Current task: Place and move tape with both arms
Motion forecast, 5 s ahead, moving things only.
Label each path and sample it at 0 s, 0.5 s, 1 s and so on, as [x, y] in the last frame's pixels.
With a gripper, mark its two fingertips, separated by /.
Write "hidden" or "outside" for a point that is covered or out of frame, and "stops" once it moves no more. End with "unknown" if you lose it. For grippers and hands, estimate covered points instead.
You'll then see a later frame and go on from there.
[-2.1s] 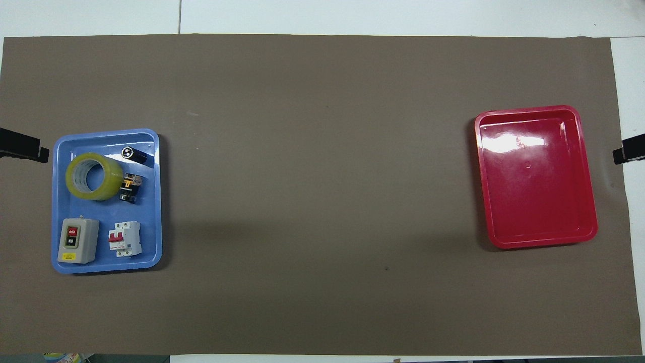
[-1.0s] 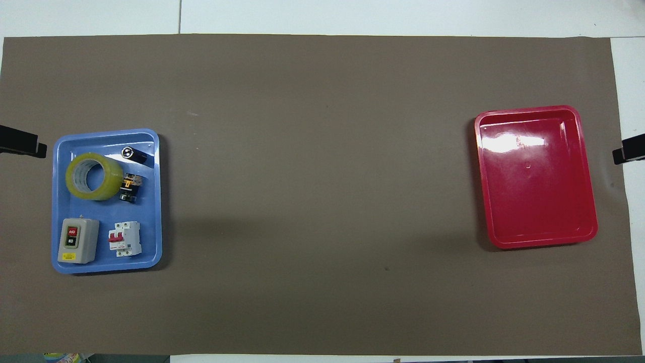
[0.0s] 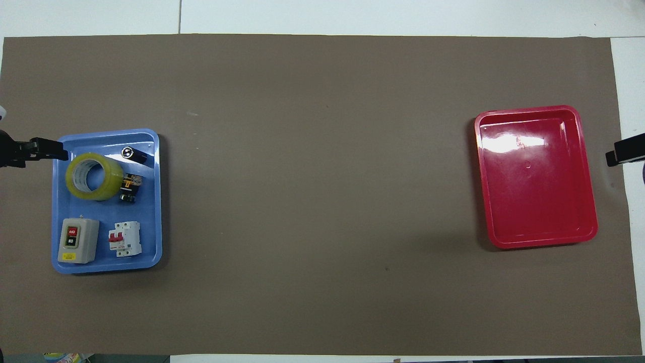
yellow tape roll: [95, 176] [95, 176] [95, 178] [84, 179] [78, 168] [189, 167] [280, 178] [326, 185] stops
robot's left gripper: [58, 153]/[17, 161] [80, 167]/[43, 175] [93, 178]/[64, 185] [69, 184]/[60, 186] [48, 172]/[37, 173] [180, 169]/[171, 170] [266, 176]/[257, 178] [311, 184]/[303, 185] [316, 185]/[303, 187] [279, 170]/[238, 177] [182, 151]/[136, 155]
robot's right gripper: outside/[618, 159] outside/[606, 162] outside/[601, 163] outside/[599, 163] outside/[599, 163] outside/[596, 166] outside/[594, 169] outside/[592, 172] [640, 163]/[583, 170] [572, 155]/[516, 163] [388, 171]/[340, 173]

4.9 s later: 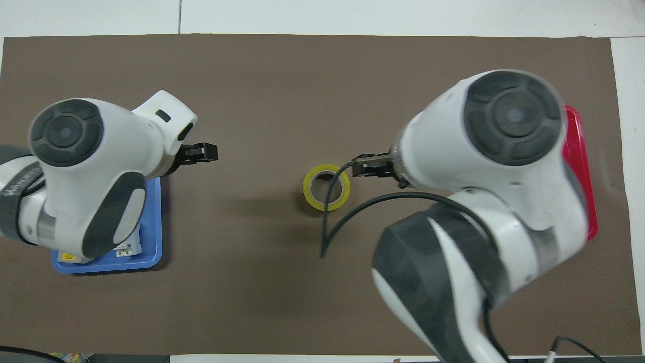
yellow tape roll: [326, 188] [326, 188] [326, 188] [327, 186] [367, 175] [470, 165] [537, 177] [537, 191] stops
robot's left gripper: [205, 154]/[161, 160] [110, 146]/[61, 151] [27, 151]/outside [35, 163]/outside [40, 162]/outside stops
robot's right gripper: [427, 167]/[376, 170] [368, 167]/[326, 169] [366, 179]/[332, 180] [357, 183]/[339, 183] [368, 177]/[360, 178] [512, 157]/[503, 159] [572, 164]/[563, 167] [565, 183]/[557, 186] [586, 177]/[559, 186] [630, 150]/[581, 157] outside/[618, 149]

